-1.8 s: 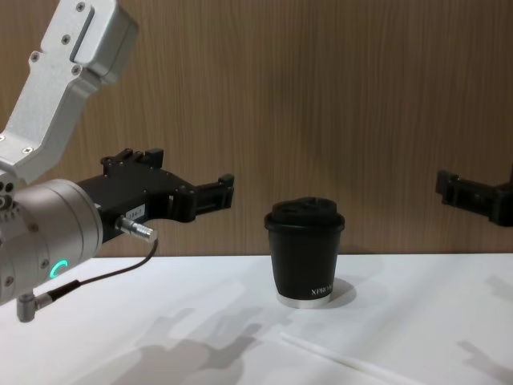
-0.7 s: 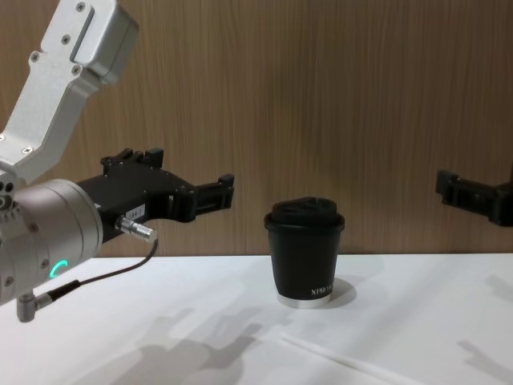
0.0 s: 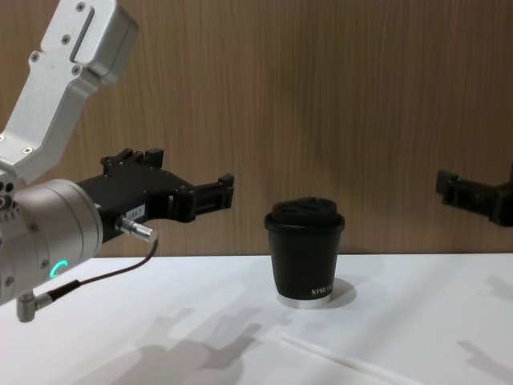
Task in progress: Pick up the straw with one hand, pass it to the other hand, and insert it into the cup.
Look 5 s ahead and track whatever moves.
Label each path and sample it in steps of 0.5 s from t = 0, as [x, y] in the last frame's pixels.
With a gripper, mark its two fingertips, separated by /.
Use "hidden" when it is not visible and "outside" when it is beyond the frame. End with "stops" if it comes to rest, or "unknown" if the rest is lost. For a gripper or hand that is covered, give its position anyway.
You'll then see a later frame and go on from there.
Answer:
right gripper: [442, 181]/[511, 164] [457, 190]/[511, 168] [472, 198]/[511, 173] [486, 205]/[511, 176] [491, 217]/[511, 183] [487, 252]/[510, 210] [469, 295]/[499, 247] [456, 338]/[490, 283] [454, 376]/[486, 317] [446, 383]/[479, 331] [436, 383]/[471, 339]

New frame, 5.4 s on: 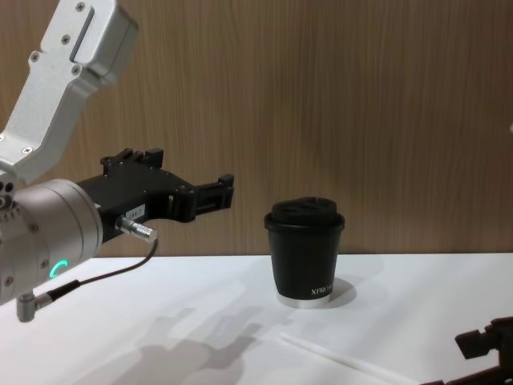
white straw: [370, 370] [370, 370] [370, 370] [370, 370] [370, 370] [370, 370] [371, 370] [371, 369] [370, 370] [366, 372] [387, 335]
right gripper: [428, 383]/[464, 346] [426, 383]/[462, 351] [423, 383]/[460, 357] [420, 383]/[457, 362] [418, 383]/[455, 367] [419, 383]/[455, 371] [425, 383]/[455, 376] [435, 383]/[452, 382] [442, 383]/[450, 383] [446, 383]/[450, 383] [454, 360]/[459, 355]

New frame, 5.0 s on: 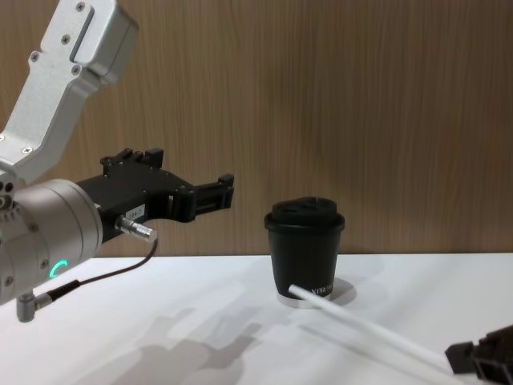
white straw: [387, 335] [420, 255] [442, 173] [428, 123] [388, 101] [362, 94] [352, 91] [348, 90] stops
left gripper: [228, 181]/[157, 156] [228, 181]/[157, 156] [228, 181]/[157, 156] [228, 181]/[157, 156] [228, 181]/[157, 156] [228, 181]/[157, 156] [230, 182]/[159, 157] [247, 182]/[177, 154] [277, 180]/[207, 148] [287, 156]/[216, 132] [289, 127]/[221, 125]
right gripper: [454, 360]/[459, 355] [481, 286]/[487, 282] [504, 211]/[509, 208] [490, 164]/[495, 161] [451, 142]/[457, 139] [422, 134]/[428, 131] [414, 132]/[419, 128] [409, 130]/[415, 127] stops

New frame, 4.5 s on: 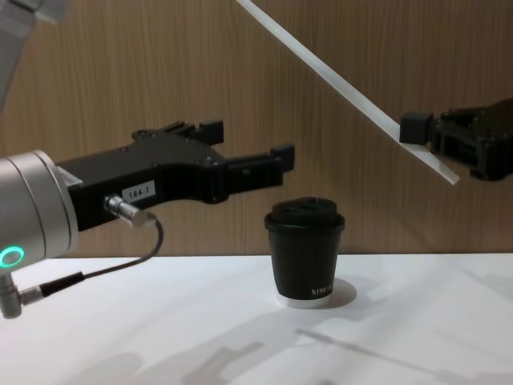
left gripper: [287, 156]/[216, 132] [289, 127]/[221, 125] [294, 100]/[227, 119] [307, 86]/[238, 115] [320, 73]/[249, 111] [325, 61]/[254, 101] [330, 49]/[258, 92] [333, 44]/[262, 87] [334, 45]/[266, 85] [334, 46]/[269, 84] [324, 55]/[293, 73]

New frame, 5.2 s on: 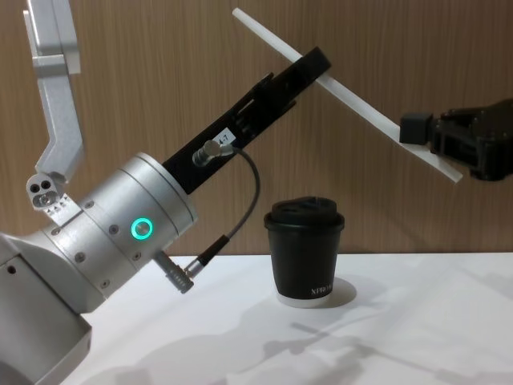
white straw: [347, 96] [333, 98] [326, 98] [321, 98] [314, 87] [293, 63] [272, 54] [265, 63] [266, 79] [268, 91] [271, 97]
left gripper: [319, 60]/[305, 68] [316, 64]/[309, 68] [313, 64]/[307, 67] [310, 64]/[305, 66] [308, 51]/[302, 52] [293, 29]/[287, 29] [274, 24]/[268, 23] [268, 37]/[262, 35] [269, 55]/[263, 54] [271, 71]/[264, 69] [274, 78]/[268, 76]
right gripper: [408, 130]/[414, 127] [402, 133]/[411, 125] [394, 138]/[414, 120] [386, 143]/[419, 115] [382, 147]/[422, 112] stops

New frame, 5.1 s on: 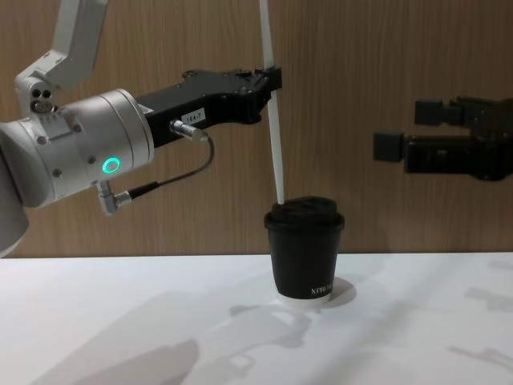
white straw: [272, 98] [273, 104] [273, 112] [276, 130] [281, 164] [287, 197] [282, 198] stops
left gripper: [275, 79]/[269, 77] [275, 86]/[269, 84] [275, 93]/[269, 91] [279, 100]/[270, 98] [288, 108]/[275, 104] [297, 116]/[280, 111] [311, 120]/[272, 111] [312, 118]/[263, 107] [310, 113]/[254, 101] [312, 100]/[250, 89] [318, 87]/[255, 77]
right gripper: [382, 147]/[422, 112] [382, 147]/[422, 112] [382, 147]/[422, 112] [382, 147]/[422, 112] [382, 147]/[422, 112] [382, 147]/[422, 112] [382, 147]/[422, 112] [377, 109]/[419, 87] [370, 63]/[415, 56] [361, 46]/[407, 45] [349, 56]/[396, 53]

